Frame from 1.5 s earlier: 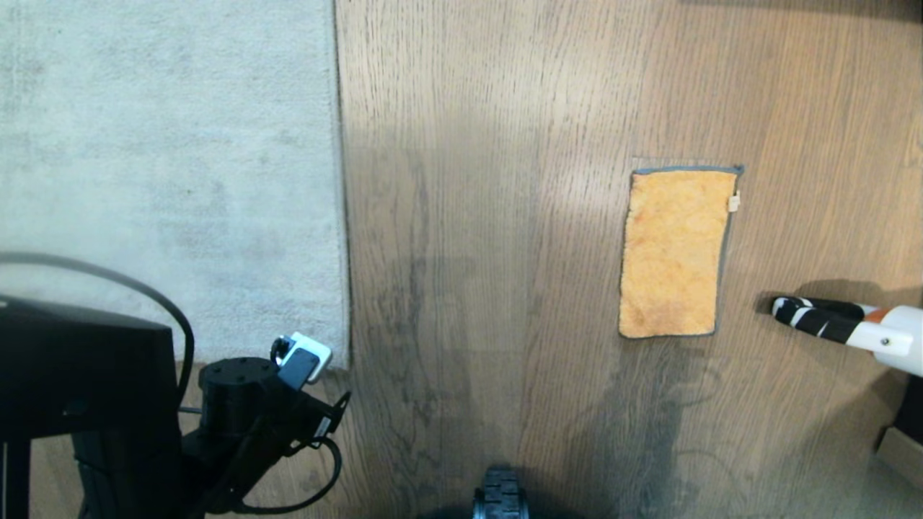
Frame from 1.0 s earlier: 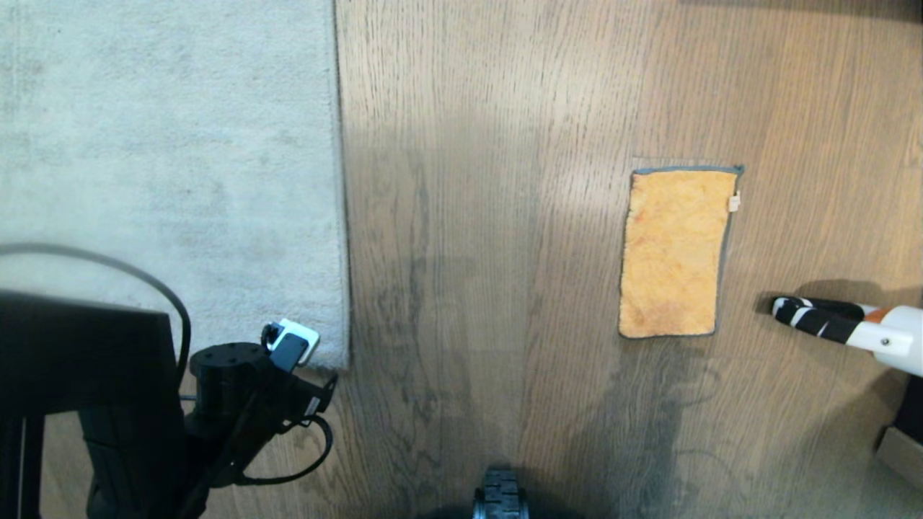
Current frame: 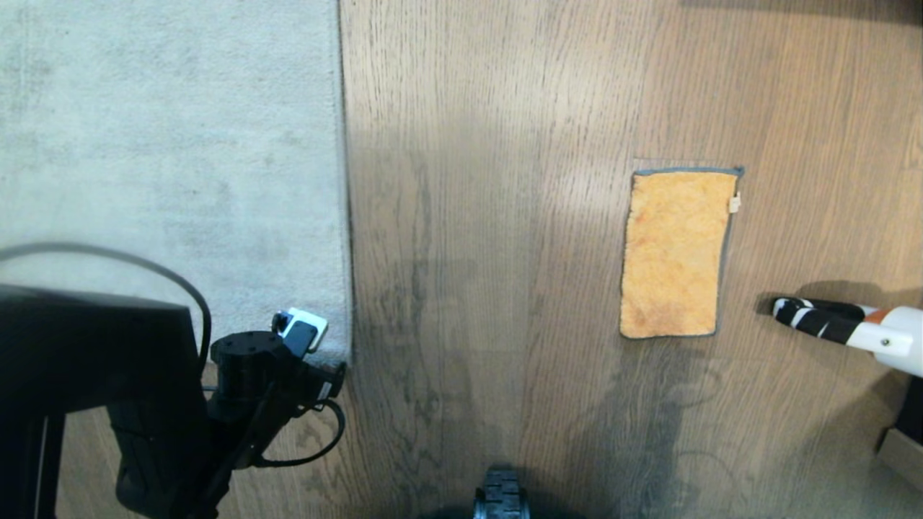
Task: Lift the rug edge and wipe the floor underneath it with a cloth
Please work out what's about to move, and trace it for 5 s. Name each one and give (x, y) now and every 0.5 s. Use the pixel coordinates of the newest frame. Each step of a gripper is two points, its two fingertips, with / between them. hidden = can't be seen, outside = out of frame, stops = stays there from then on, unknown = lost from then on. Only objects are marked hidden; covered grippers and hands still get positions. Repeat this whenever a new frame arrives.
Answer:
robot's left gripper: (300, 337)/(357, 357) (298, 353)/(357, 374) (293, 365)/(354, 387) (284, 364)/(344, 385) (287, 351)/(346, 368) (297, 348)/(356, 364) (297, 347)/(357, 363) (294, 354)/(354, 370) (297, 353)/(356, 370) (296, 350)/(355, 367) (308, 355)/(341, 365)

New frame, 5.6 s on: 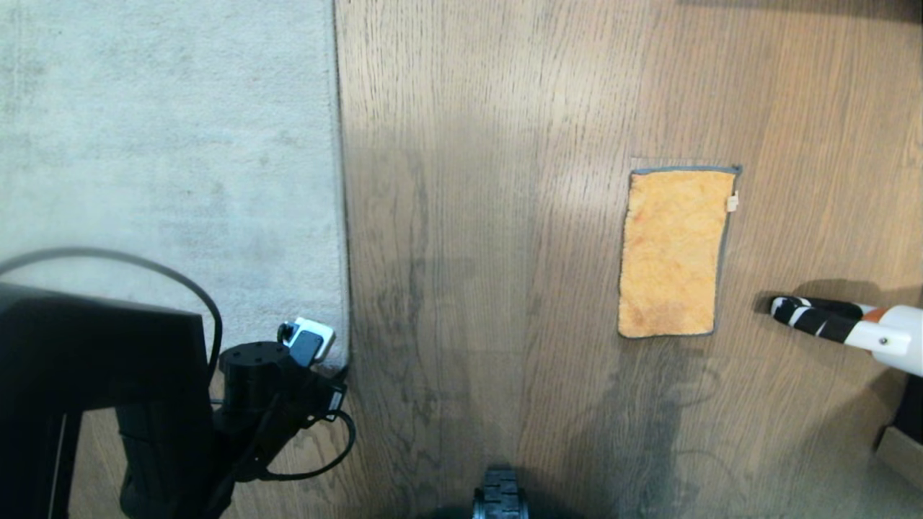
robot's left gripper: (305, 357)/(334, 365) (292, 350)/(322, 358) (296, 354)/(298, 354) (310, 350)/(312, 350) (348, 364)/(350, 364) (350, 380)/(351, 380) (335, 380)/(336, 380) (329, 369)/(335, 370) (298, 354)/(339, 364) (291, 349)/(344, 361) (296, 342)/(351, 355)

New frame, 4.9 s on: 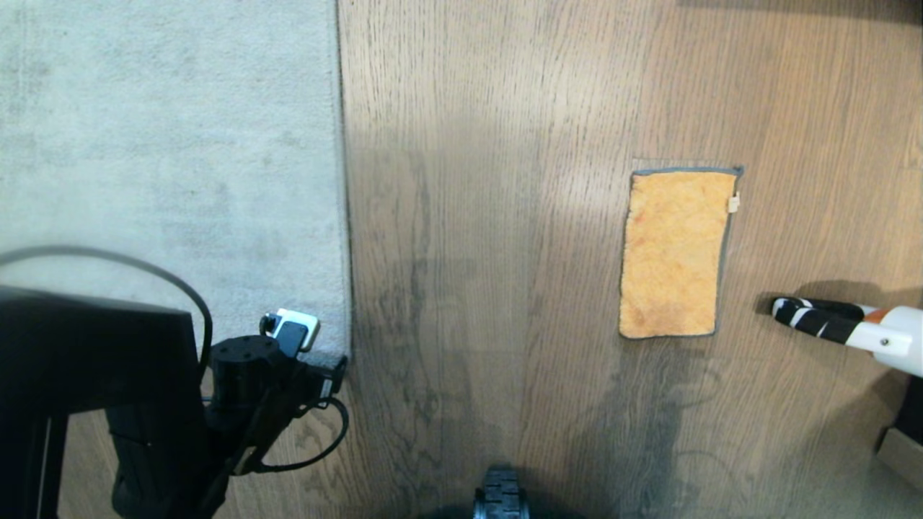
robot's left gripper: (294, 345)/(349, 357) (300, 338)/(357, 350) (298, 346)/(358, 359) (293, 359)/(353, 373) (307, 360)/(364, 380) (314, 359)/(368, 385) (310, 358)/(363, 387) (303, 365)/(355, 398) (291, 359)/(344, 392) (295, 351)/(347, 382) (298, 345)/(350, 375)

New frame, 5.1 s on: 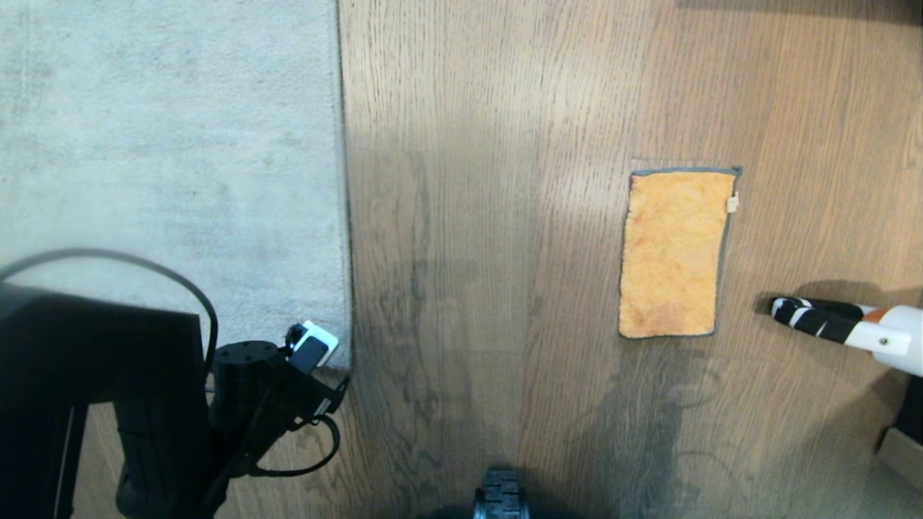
robot's left gripper: (298, 343)/(350, 374) (302, 337)/(354, 368) (305, 347)/(357, 382) (296, 358)/(348, 396) (301, 361)/(351, 400) (304, 346)/(353, 382) (304, 351)/(348, 382) (325, 367)/(327, 369) (314, 365)/(315, 366) (304, 362)/(306, 362) (330, 368)/(331, 368)

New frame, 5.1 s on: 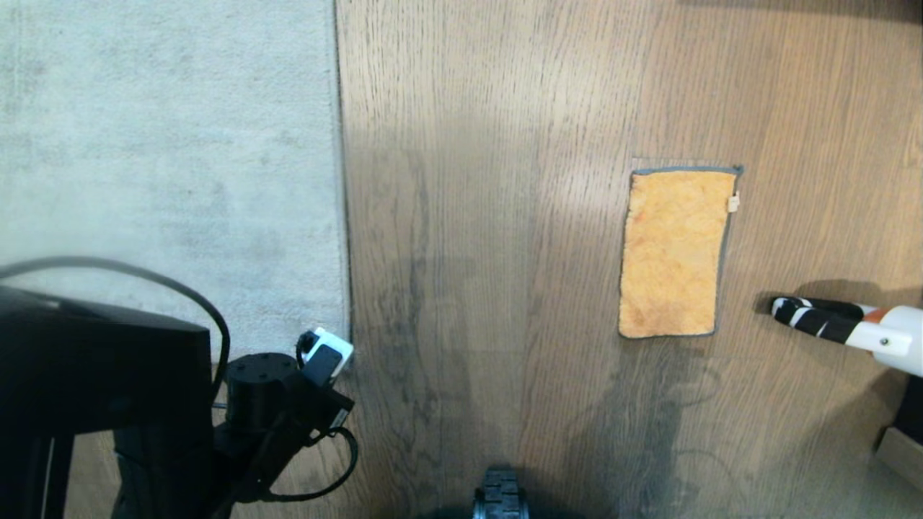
robot's left gripper: (337, 370)/(338, 371) (338, 372)/(356, 384) (329, 361)/(368, 386) (326, 351)/(371, 383) (322, 347)/(369, 381) (317, 345)/(365, 382) (316, 338)/(364, 375) (310, 334)/(357, 371) (301, 329)/(349, 365) stops

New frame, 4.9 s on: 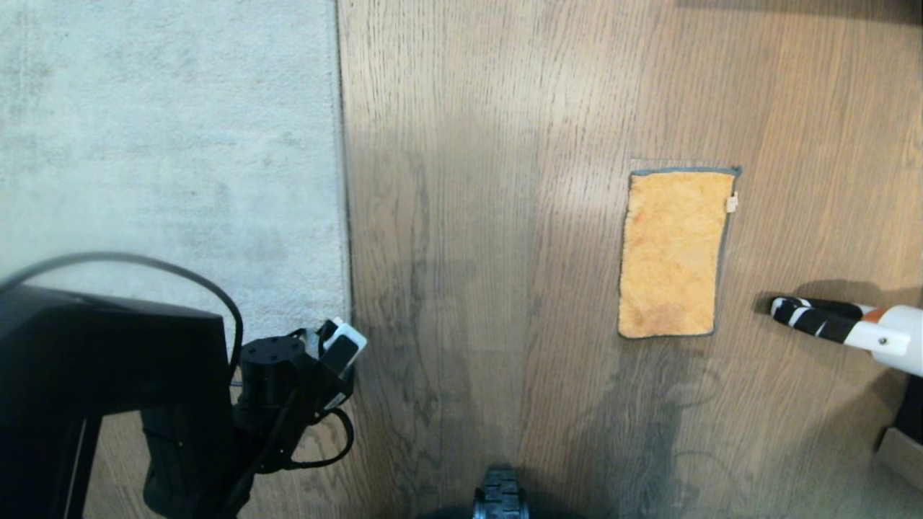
light grey rug: (170, 183) (170, 183) (170, 183) (170, 182) (169, 181) (168, 179) (168, 178) (167, 176) (163, 171) (158, 163) (153, 155)
robot's left gripper: (294, 330)/(343, 364) (303, 338)/(339, 364) (307, 341)/(335, 361) (299, 341)/(325, 359) (276, 340)/(302, 356) (269, 340)/(292, 353) (260, 334)/(282, 346) (245, 330)/(268, 341) (220, 313)/(245, 323) (170, 296)/(200, 302) (126, 277)/(161, 282)

